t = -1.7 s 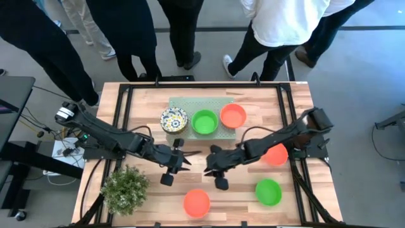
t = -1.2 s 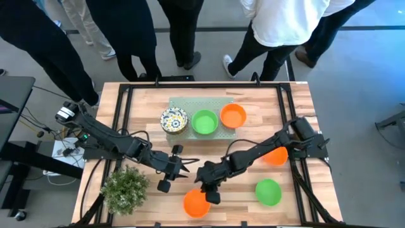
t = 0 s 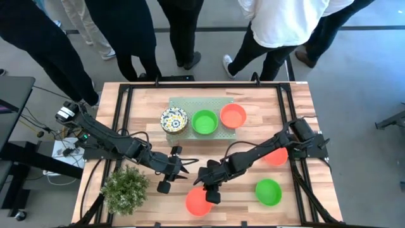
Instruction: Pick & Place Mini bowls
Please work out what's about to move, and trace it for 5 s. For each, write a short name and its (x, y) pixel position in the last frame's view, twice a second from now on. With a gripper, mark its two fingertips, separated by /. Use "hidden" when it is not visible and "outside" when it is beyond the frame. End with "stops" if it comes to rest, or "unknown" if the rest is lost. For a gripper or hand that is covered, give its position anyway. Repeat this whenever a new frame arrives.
orange mini bowl: (199, 201) (204, 202) (210, 202) (216, 176) (226, 129) (236, 112) (233, 116) (230, 119) stops
robot's right gripper: (204, 191)/(204, 188) (204, 190)/(204, 188) (208, 191)/(208, 191) (216, 164)/(216, 164) (231, 115)/(232, 114) (247, 98)/(247, 98) (239, 106)/(239, 106) (236, 108)/(237, 107) (238, 109)/(240, 106) (243, 115)/(245, 113) (259, 139)/(260, 136)

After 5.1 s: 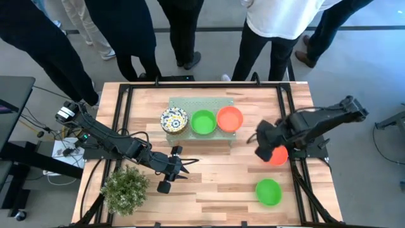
orange mini bowl: (275, 153) (275, 153) (275, 153) (275, 153) (275, 149) (274, 146) (261, 127) (242, 111) (234, 108) (233, 111) (232, 114)
robot's right gripper: (263, 145)/(264, 143) (268, 158)/(270, 156) (266, 162)/(268, 160) (264, 159)/(267, 157) (268, 158)/(268, 158) (264, 157)/(264, 157) (253, 139)/(253, 139) (235, 123)/(235, 123) (235, 122)/(235, 122) (237, 125)/(237, 125) (235, 127)/(235, 127)

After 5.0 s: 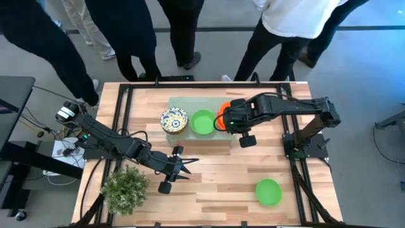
green mini bowl: (268, 192) (268, 192) (268, 192) (268, 192) (268, 192) (268, 192) (267, 191) (258, 188) (244, 179) (216, 149) (209, 123)
robot's left gripper: (190, 174)/(189, 179) (191, 174)/(189, 178) (191, 174)/(190, 178) (191, 174)/(190, 178) (191, 174)/(190, 179) (192, 174)/(191, 178) (192, 174)/(191, 178) (192, 174)/(191, 178) (190, 167)/(189, 171) (184, 157)/(183, 162) (177, 151)/(177, 155)
robot's right gripper: (235, 127)/(235, 127) (235, 129)/(235, 128) (233, 131)/(231, 127) (235, 138)/(234, 134) (258, 162)/(258, 158) (270, 181)/(271, 178) (270, 181)/(271, 177) (268, 181)/(269, 180) (246, 169)/(246, 169) (221, 135)/(221, 135) (211, 109)/(211, 109)

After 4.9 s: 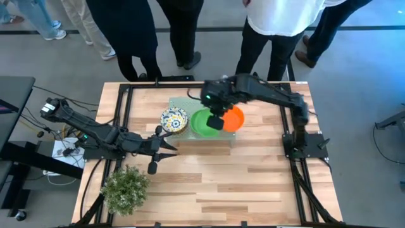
robot's left gripper: (177, 150)/(177, 155) (177, 151)/(177, 155) (178, 151)/(177, 155) (178, 151)/(177, 155) (178, 150)/(177, 155) (163, 134)/(163, 139) (151, 129)/(151, 134) (152, 131)/(152, 136) (150, 134)/(149, 139) (152, 136)/(151, 141) (155, 140)/(155, 145)
robot's right gripper: (213, 111)/(213, 111) (210, 110)/(210, 110) (208, 111)/(208, 109) (209, 109)/(210, 105) (230, 112)/(230, 108) (248, 122)/(248, 118) (260, 128)/(260, 124) (266, 122)/(266, 118) (258, 127)/(258, 123) (254, 130)/(253, 126) (253, 131)/(252, 128)

